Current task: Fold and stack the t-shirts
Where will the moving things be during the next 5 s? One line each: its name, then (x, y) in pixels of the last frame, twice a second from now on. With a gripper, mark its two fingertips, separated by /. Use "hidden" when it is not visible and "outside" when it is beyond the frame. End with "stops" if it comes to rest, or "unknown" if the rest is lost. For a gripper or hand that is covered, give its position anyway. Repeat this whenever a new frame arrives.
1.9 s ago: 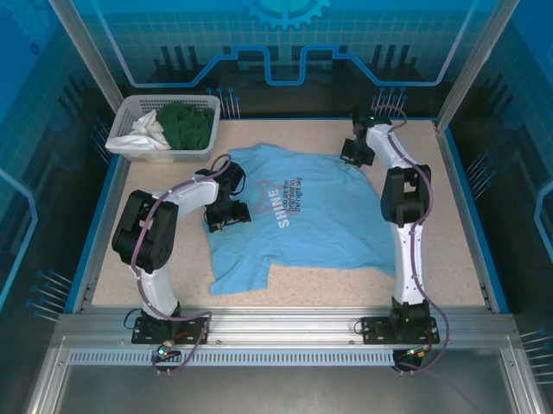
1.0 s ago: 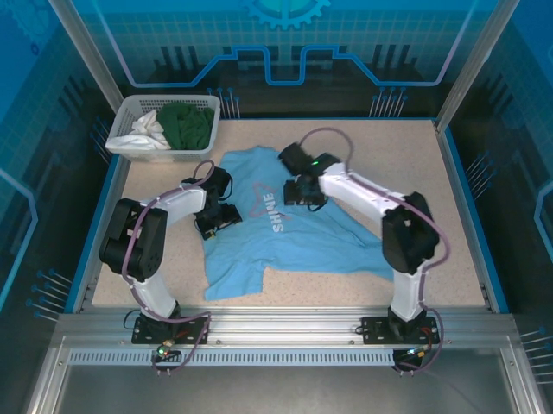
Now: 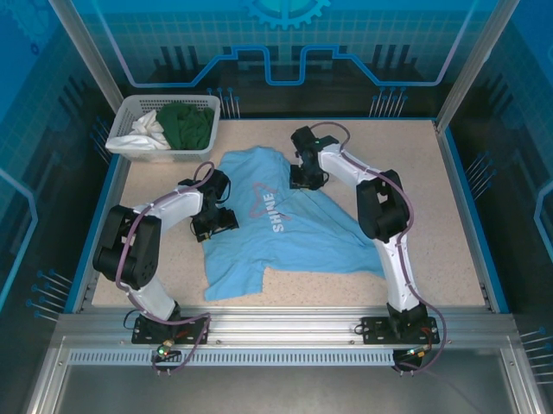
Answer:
light blue printed t-shirt: (289, 224) (289, 224) (289, 224) (293, 221) (296, 219) (296, 219) (296, 219) (300, 212) (306, 199) (308, 194) (308, 194)
robot's left gripper: (210, 238)/(231, 230) (209, 238)/(230, 231) (207, 238)/(229, 231) (205, 238)/(227, 232) (207, 235)/(229, 230) (213, 211)/(236, 204) (236, 199)/(251, 194) (243, 176)/(262, 169) (233, 157)/(258, 144) (210, 256)/(230, 245) (219, 276)/(233, 265)
robot's right gripper: (295, 188)/(303, 189) (297, 193)/(300, 193) (299, 190)/(300, 190) (342, 158)/(342, 158) (370, 146)/(370, 146) (388, 147)/(402, 154) (351, 192)/(363, 197) (363, 177)/(375, 184) (366, 152)/(383, 165) (394, 245)/(407, 260) (396, 246)/(407, 262)

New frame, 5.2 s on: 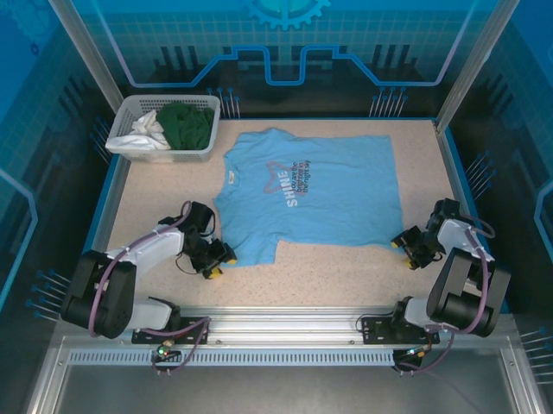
light blue printed t-shirt: (308, 194) (308, 194) (311, 196) (313, 198) (314, 190) (314, 185) (314, 184) (314, 184) (314, 184) (314, 184) (310, 189)
robot's left gripper: (221, 273)/(233, 264) (226, 262)/(227, 262) (223, 276)/(224, 276) (231, 251)/(231, 251) (238, 196)/(238, 196) (227, 183)/(245, 167) (224, 228)/(241, 213) (236, 223)/(244, 206) (241, 225)/(247, 210) (239, 218)/(241, 214) (226, 220)/(227, 220)
robot's right gripper: (394, 247)/(403, 260) (397, 248)/(399, 251) (410, 253)/(410, 253) (413, 244)/(413, 244) (413, 210)/(413, 210) (406, 197)/(417, 205) (386, 211)/(398, 221) (378, 215)/(389, 223) (378, 215)/(388, 223) (378, 214)/(388, 221) (385, 221)/(395, 229)

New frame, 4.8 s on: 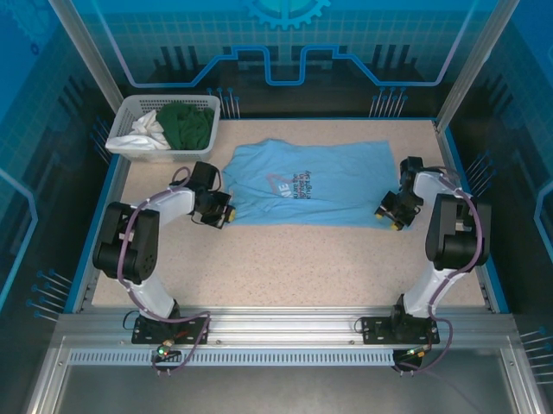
light blue printed t-shirt: (313, 185) (305, 196) (307, 198) (307, 198) (302, 216) (301, 222) stops
robot's left gripper: (232, 217)/(232, 216) (213, 236)/(215, 234) (206, 230)/(218, 215) (240, 235)/(251, 226) (214, 256)/(227, 245) (199, 247)/(211, 236) (215, 253)/(219, 249) (214, 256)/(217, 252) stops
robot's right gripper: (380, 218)/(389, 225) (386, 223)/(397, 231) (383, 214)/(396, 224) (377, 221)/(389, 230) (376, 241)/(389, 254) (356, 229)/(373, 239) (248, 241)/(261, 234) (237, 256)/(247, 248) (241, 255)/(248, 250) (245, 252)/(245, 252) (253, 229)/(253, 229)

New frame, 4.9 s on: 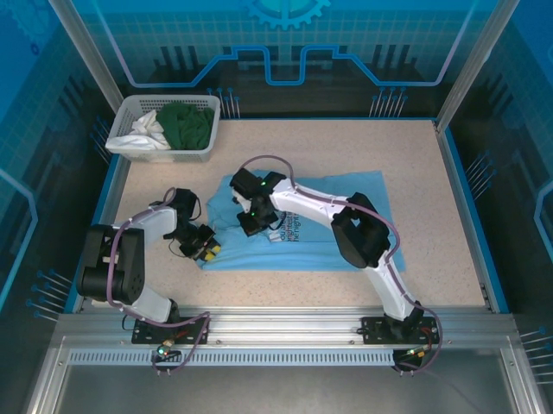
light blue printed t-shirt: (301, 222) (298, 223) (296, 223) (294, 228) (294, 237) (295, 241) (295, 241) (295, 241) (296, 243) (299, 246) (301, 248)
robot's left gripper: (213, 256)/(217, 252) (209, 255)/(213, 250) (218, 225)/(225, 220) (226, 253)/(232, 249) (208, 266)/(223, 256) (205, 196)/(223, 181) (207, 203)/(222, 186) (214, 203)/(226, 189) (220, 200)/(220, 200) (205, 239)/(214, 230) (212, 223)/(229, 211)
robot's right gripper: (251, 233)/(251, 233) (261, 213)/(274, 213) (283, 224)/(294, 225) (299, 259)/(310, 261) (298, 270)/(316, 271) (258, 180)/(276, 182) (232, 184)/(245, 185) (239, 196)/(245, 197) (241, 199)/(242, 199) (240, 235)/(240, 234) (246, 246)/(253, 237)

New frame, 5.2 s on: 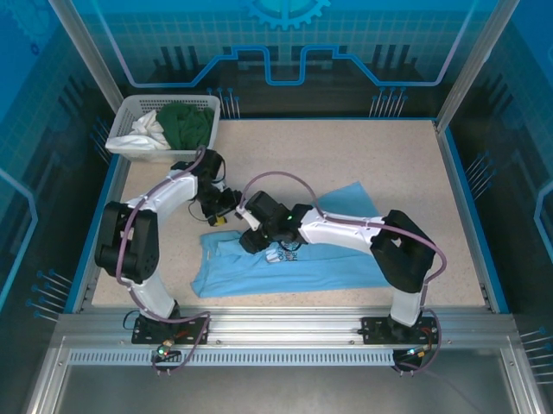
robot's left gripper: (226, 221)/(244, 212) (236, 249)/(251, 245) (222, 256)/(240, 254) (204, 251)/(216, 239) (214, 247)/(220, 240) (215, 244)/(216, 243) (222, 231)/(222, 231) (196, 248)/(206, 243) (243, 238)/(258, 233) (248, 238)/(261, 235) (246, 240)/(258, 238)
robot's right gripper: (246, 242)/(256, 233) (258, 205)/(268, 205) (247, 228)/(255, 228) (253, 242)/(261, 241) (253, 242)/(261, 241) (253, 242)/(261, 241) (254, 241)/(262, 241) (261, 248)/(270, 247) (267, 249)/(274, 248) (273, 247)/(278, 247) (276, 246)/(281, 246)

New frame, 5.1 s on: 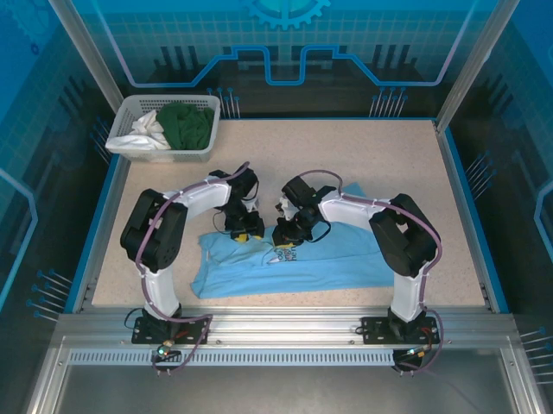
light blue printed t-shirt: (302, 248) (302, 248) (302, 248) (302, 248) (302, 248) (301, 247) (299, 244) (299, 235) (306, 227) (312, 220) (313, 229)
robot's left gripper: (248, 241)/(259, 240) (253, 241)/(256, 241) (253, 230)/(253, 230) (253, 223)/(254, 223) (250, 221)/(251, 221) (248, 219)/(249, 219) (248, 198)/(248, 198) (254, 154)/(254, 154) (259, 134)/(260, 134) (259, 152)/(259, 152) (237, 174)/(239, 173)
robot's right gripper: (276, 245)/(280, 246) (275, 245)/(279, 245) (286, 222)/(299, 225) (350, 175)/(363, 181) (351, 179)/(360, 182) (353, 182)/(355, 182) (361, 183)/(361, 184) (387, 176)/(387, 176) (404, 174)/(404, 174) (396, 172)/(396, 172) (404, 201)/(404, 201)

